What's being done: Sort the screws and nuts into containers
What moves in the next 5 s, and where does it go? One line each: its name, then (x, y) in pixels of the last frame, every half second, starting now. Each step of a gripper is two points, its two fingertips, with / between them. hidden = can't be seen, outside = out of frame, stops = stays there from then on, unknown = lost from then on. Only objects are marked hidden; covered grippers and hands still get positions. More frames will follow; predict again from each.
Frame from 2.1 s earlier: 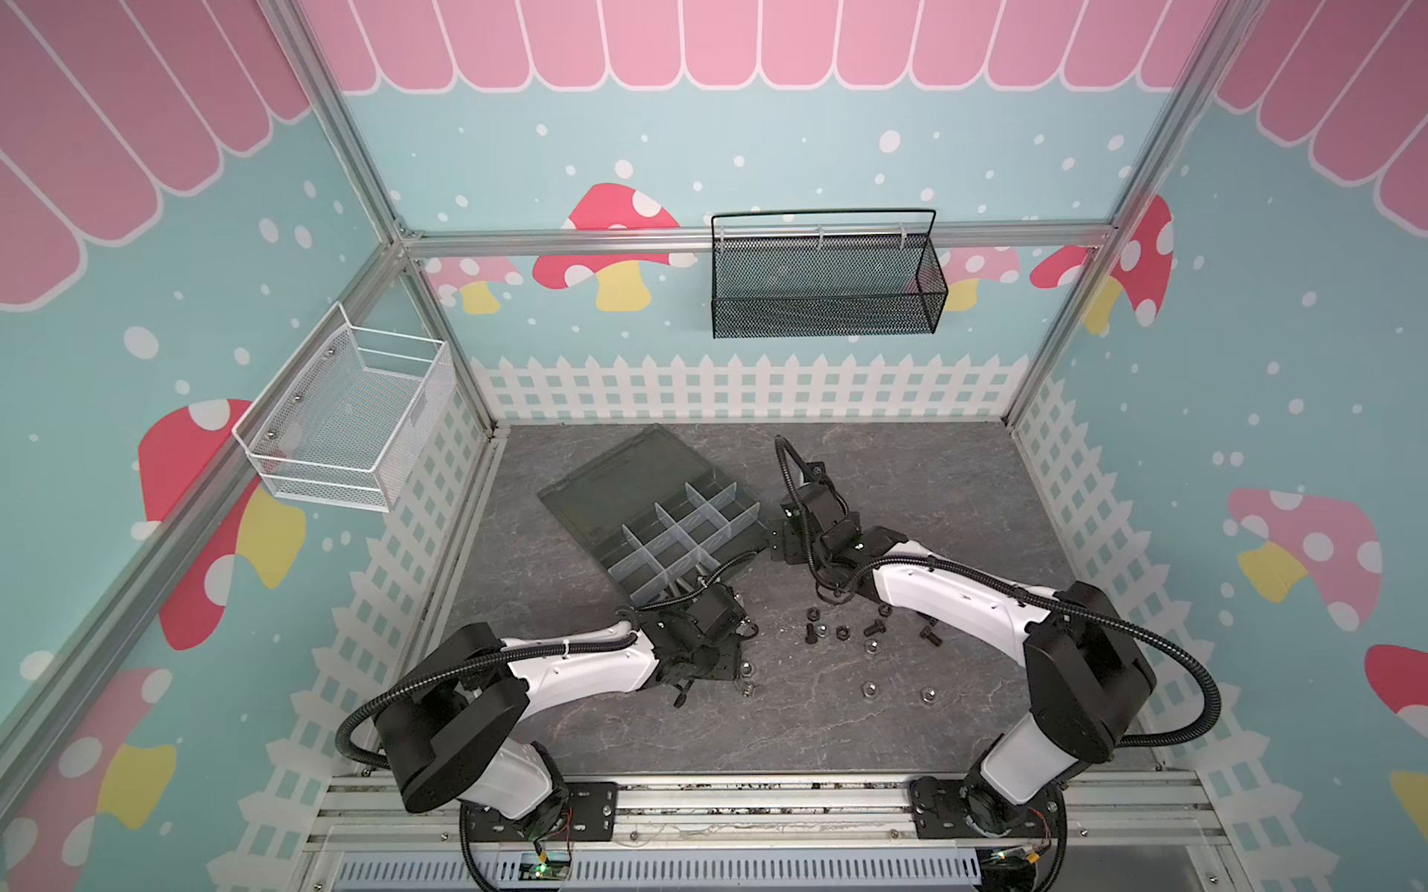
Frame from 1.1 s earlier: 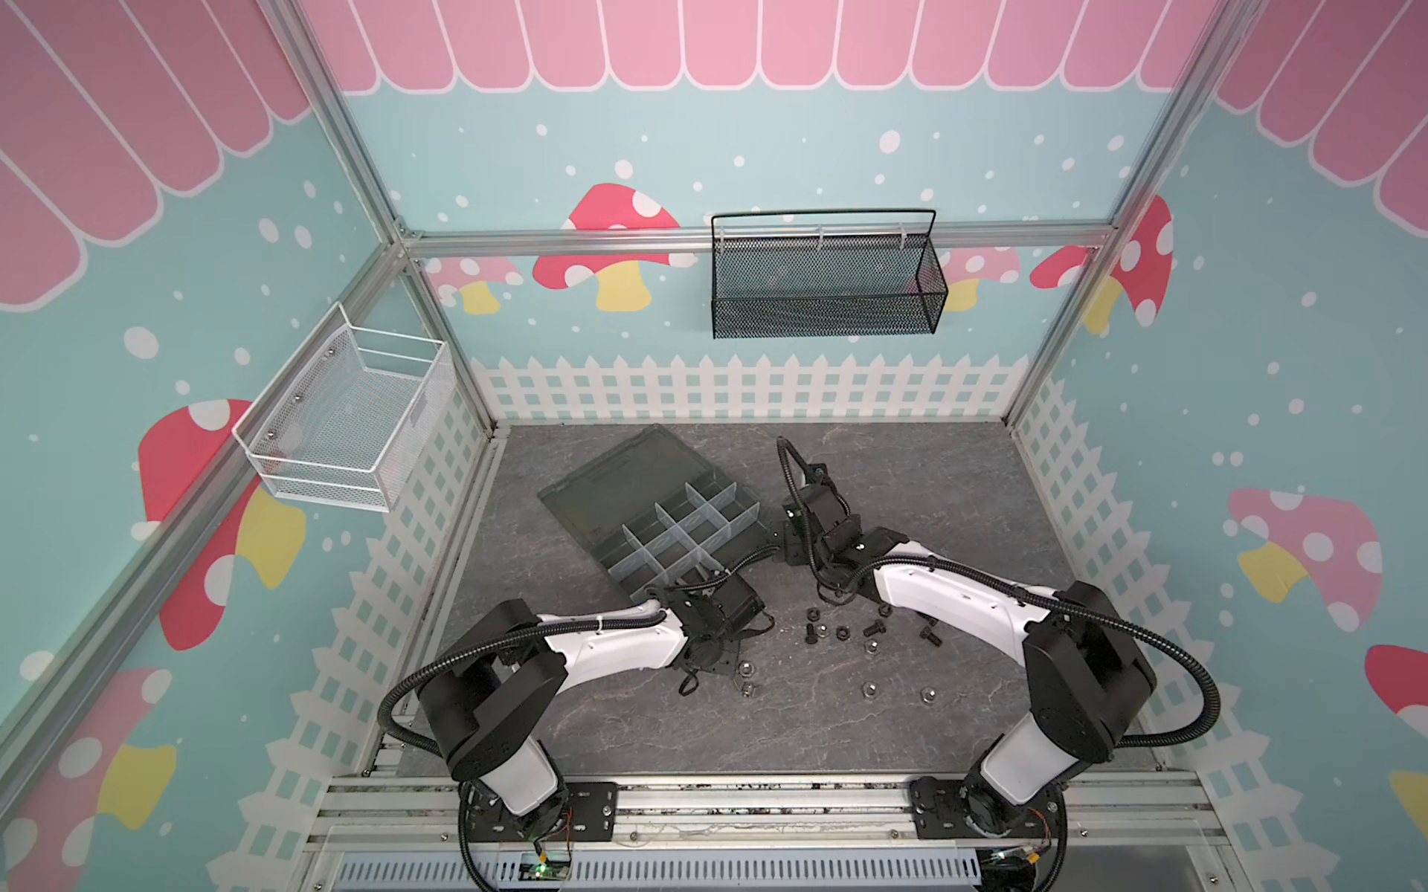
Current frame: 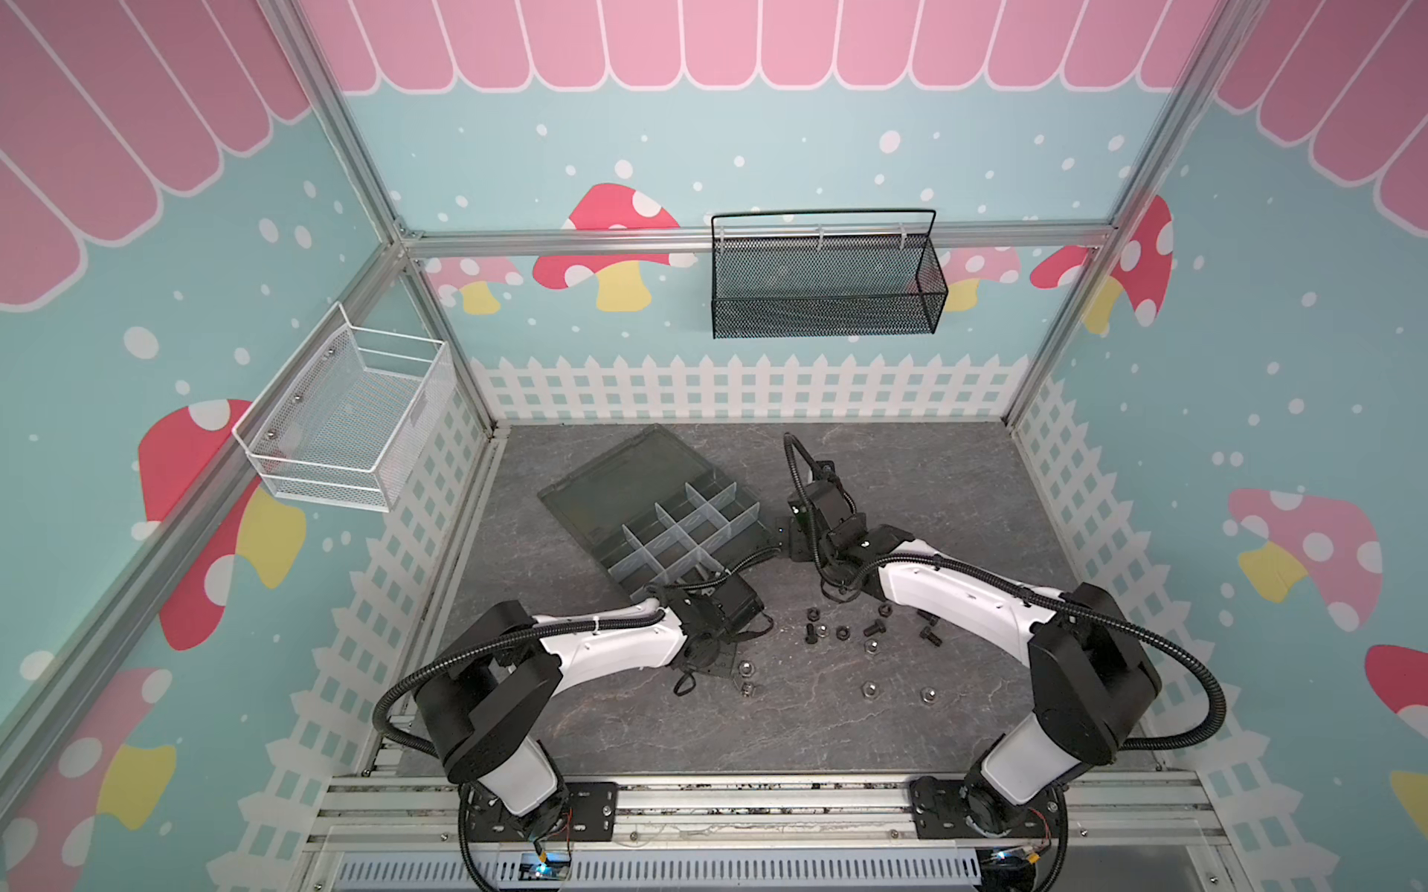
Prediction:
left gripper: (721, 649)/(721, 662) (732, 549)/(739, 557) (745, 531)/(752, 540) (745, 531)/(756, 544) (740, 535)/(752, 550) (734, 540)/(747, 555) (736, 600)/(745, 622) (742, 602)/(753, 622) (745, 597)/(758, 615) stops
right gripper: (794, 529)/(794, 557) (806, 520)/(803, 551) (814, 522)/(808, 553) (841, 524)/(832, 555) (849, 527)/(839, 557) stops

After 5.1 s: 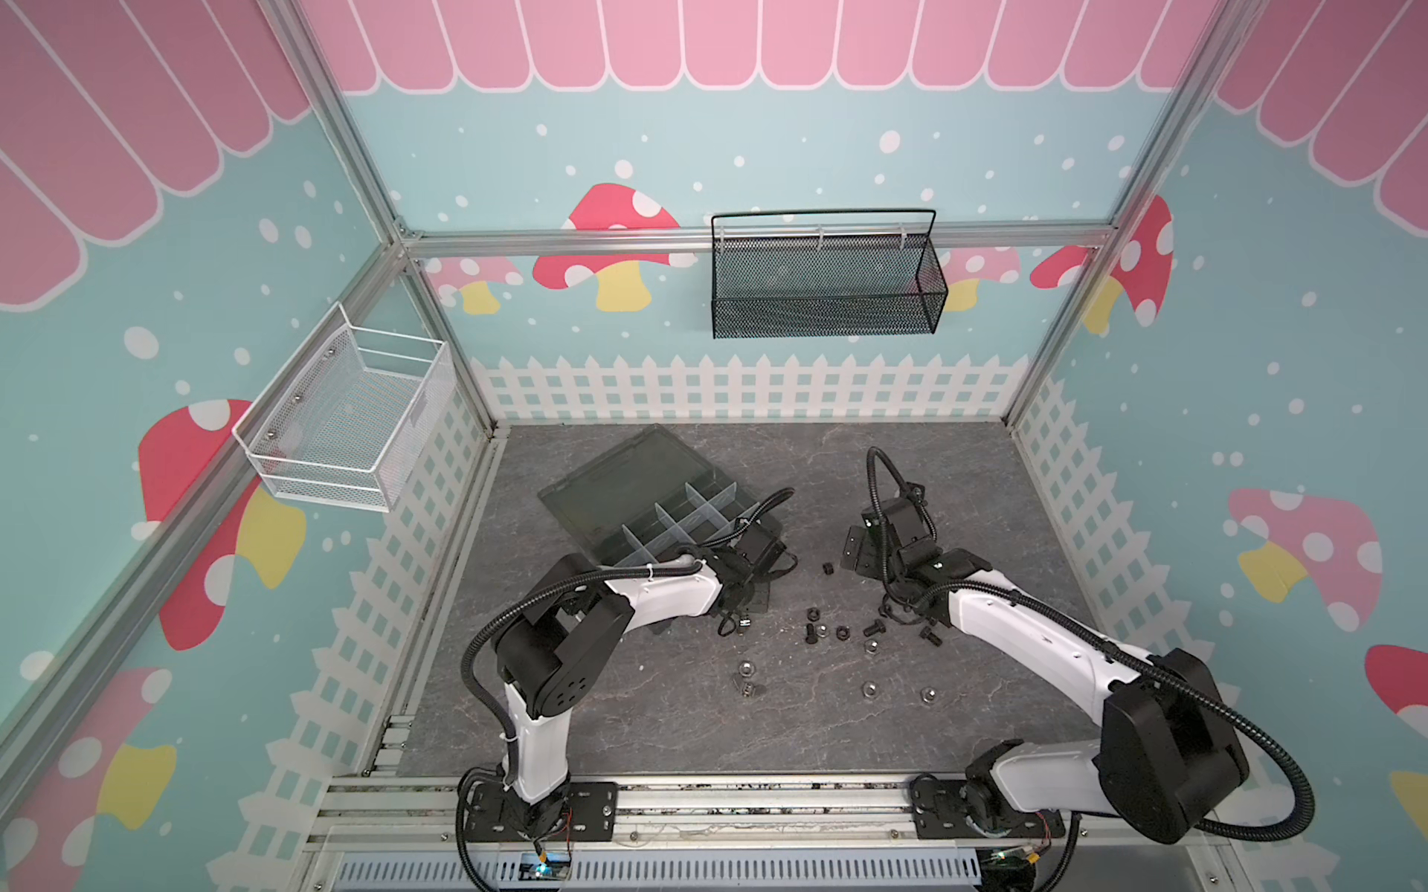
left gripper: (741, 591)/(752, 607) (741, 598)/(750, 609) (747, 600)/(756, 611) (761, 585)/(770, 596) (767, 566)/(776, 577) (760, 553)/(769, 563) (753, 540)/(761, 550) (749, 535)/(756, 545) (746, 537)/(756, 549) (744, 540)/(755, 553) (746, 572)/(757, 587)

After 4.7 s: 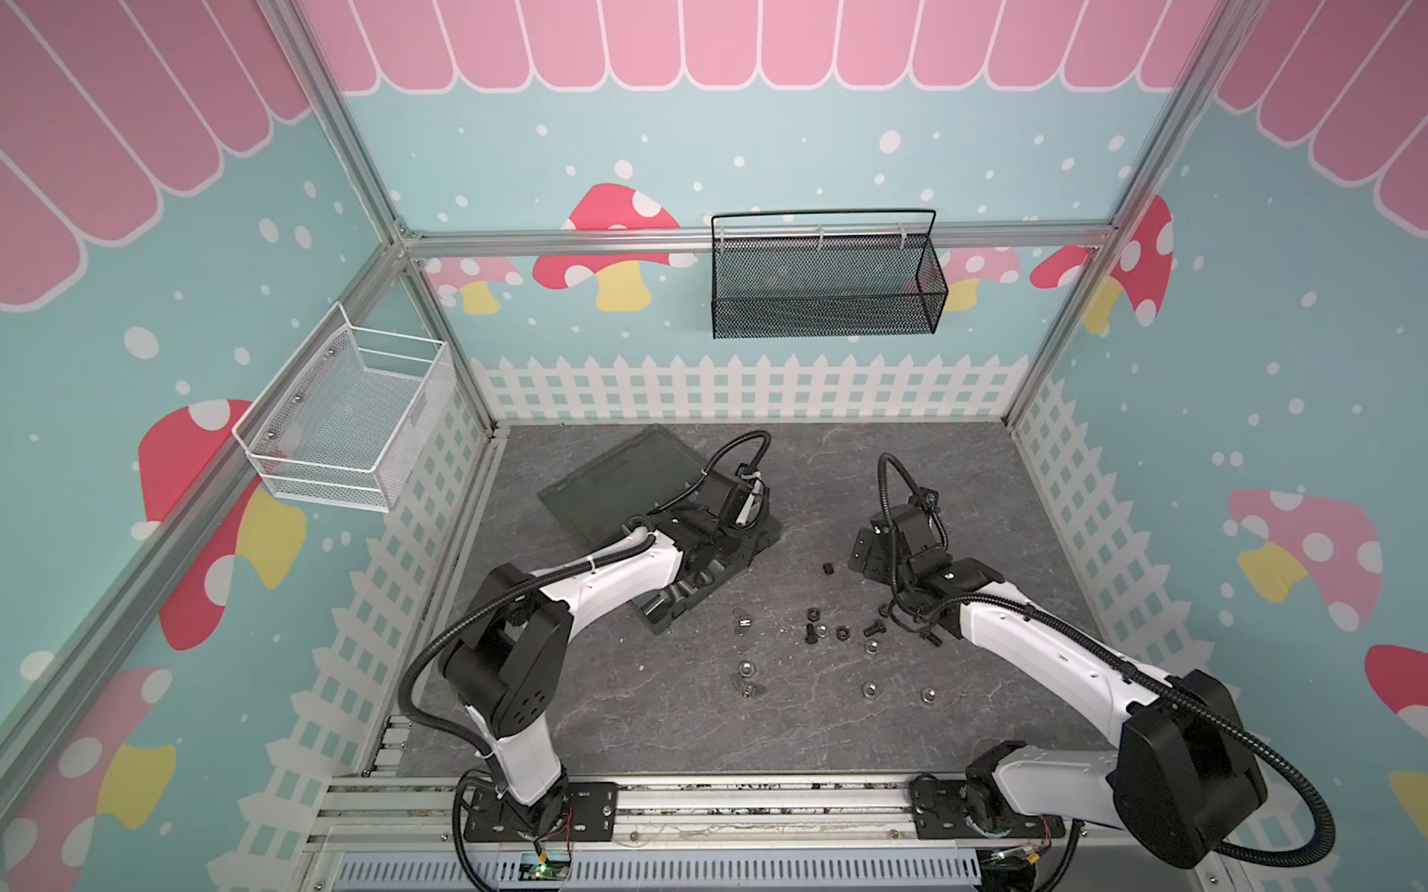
left gripper: (743, 542)/(754, 555) (747, 592)/(758, 608) (749, 623)/(760, 641) (747, 624)/(756, 642) (747, 624)/(754, 636) (747, 624)/(754, 636) (756, 604)/(763, 615) (756, 549)/(763, 557) (749, 538)/(756, 547) (745, 539)/(753, 550) (744, 543)/(755, 558)

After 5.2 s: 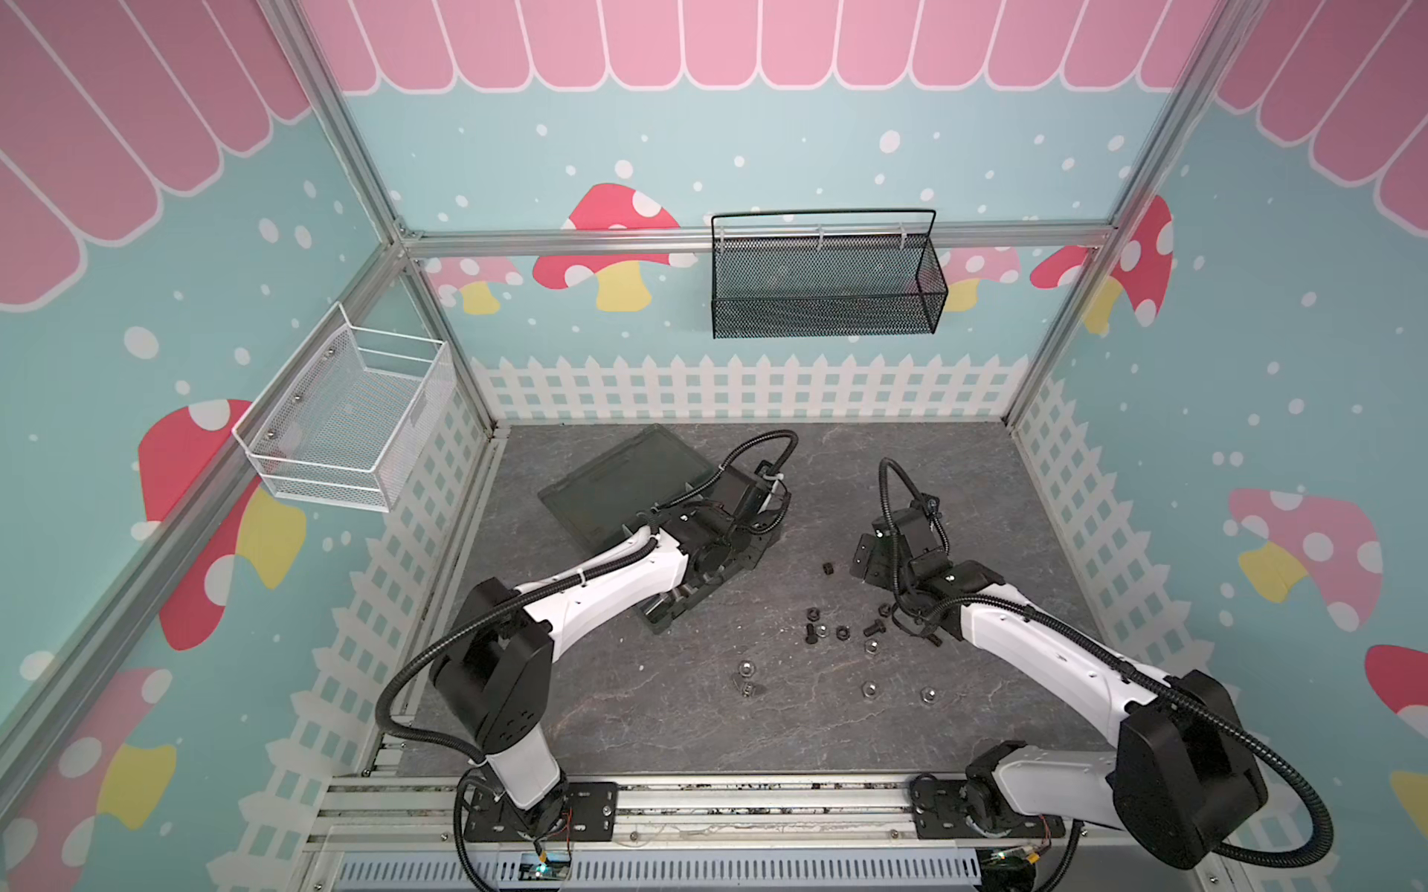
left gripper: (745, 546)/(756, 562) (745, 631)/(734, 649) (766, 683)/(751, 705) (766, 696)/(749, 721) (769, 699)/(753, 725) (776, 691)/(763, 715) (772, 691)/(760, 711) (767, 690)/(757, 706) (762, 663)/(754, 676) (754, 584)/(754, 595) (745, 536)/(749, 547)

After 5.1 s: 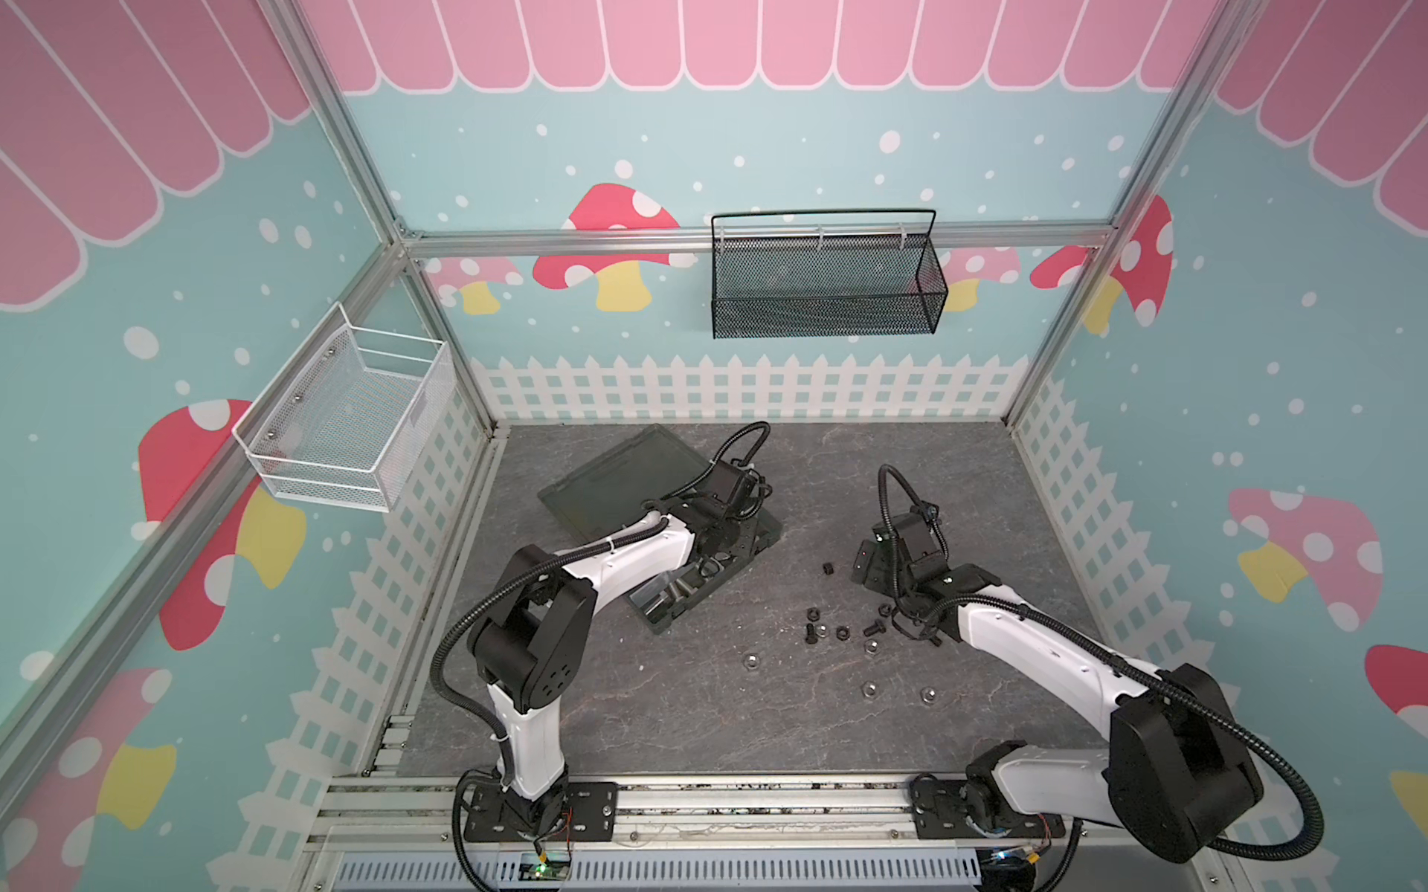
left gripper: (743, 533)/(747, 544) (741, 535)/(747, 546) (739, 533)/(750, 549) (735, 524)/(744, 542) (723, 517)/(725, 544) (684, 534)/(684, 568) (651, 560)/(658, 600) stops
right gripper: (866, 544)/(855, 575) (866, 544)/(855, 575) (866, 544)/(855, 575) (866, 544)/(855, 575) (866, 546)/(855, 578) (871, 561)/(862, 592) (879, 586)/(868, 620) (884, 609)/(875, 640) (888, 609)/(890, 636) (899, 611)/(906, 635) (896, 610)/(908, 634)

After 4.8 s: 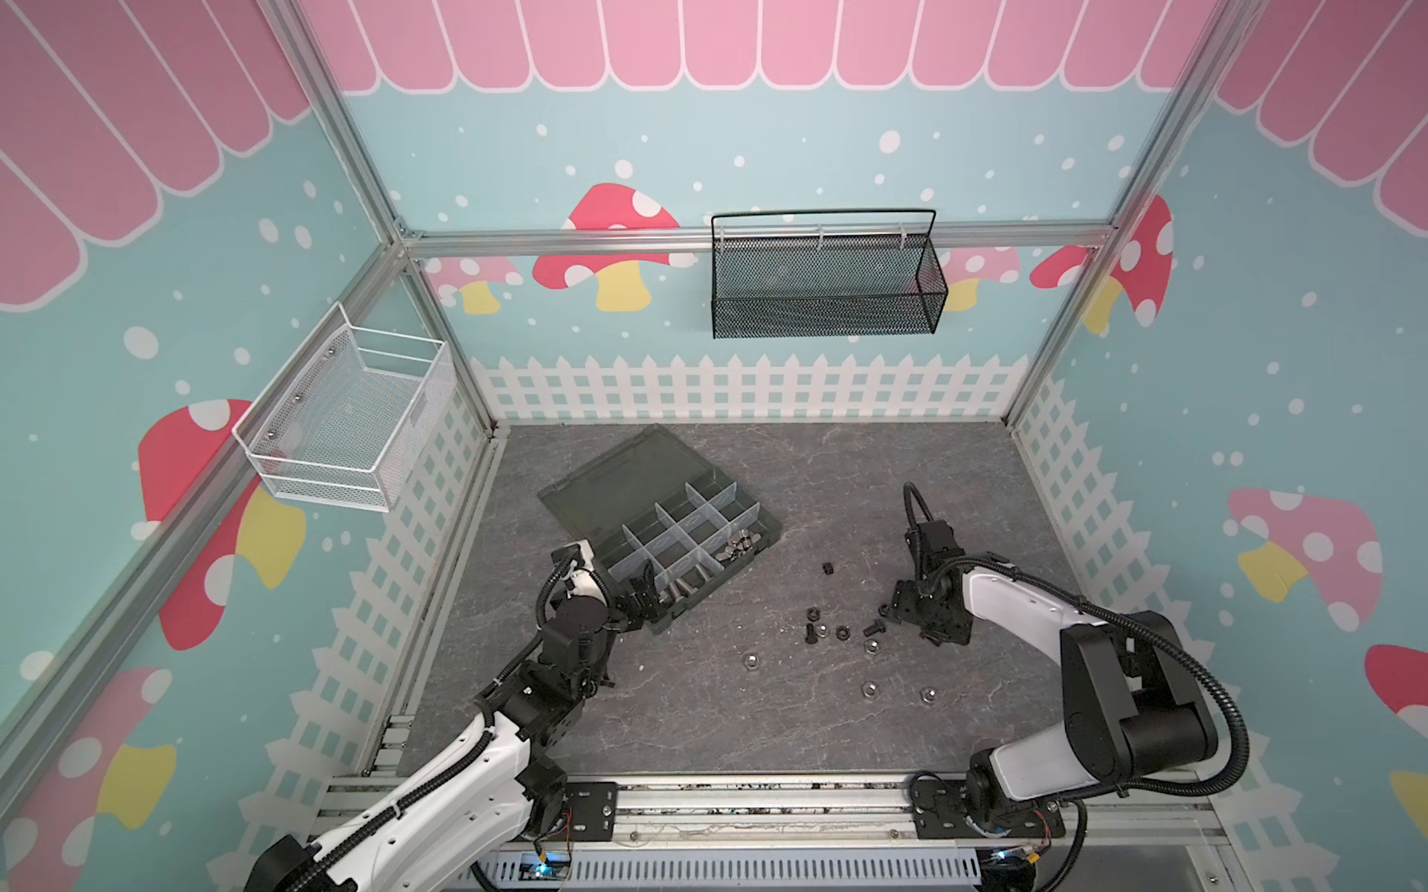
right gripper: (895, 607)/(906, 631) (898, 615)/(912, 639) (902, 624)/(917, 644) (904, 632)/(916, 644) (904, 633)/(915, 644) (902, 624)/(913, 636) (838, 571)/(845, 584) (775, 523)/(780, 536) (737, 498)/(744, 509) (724, 491)/(733, 508) (744, 483)/(751, 507)

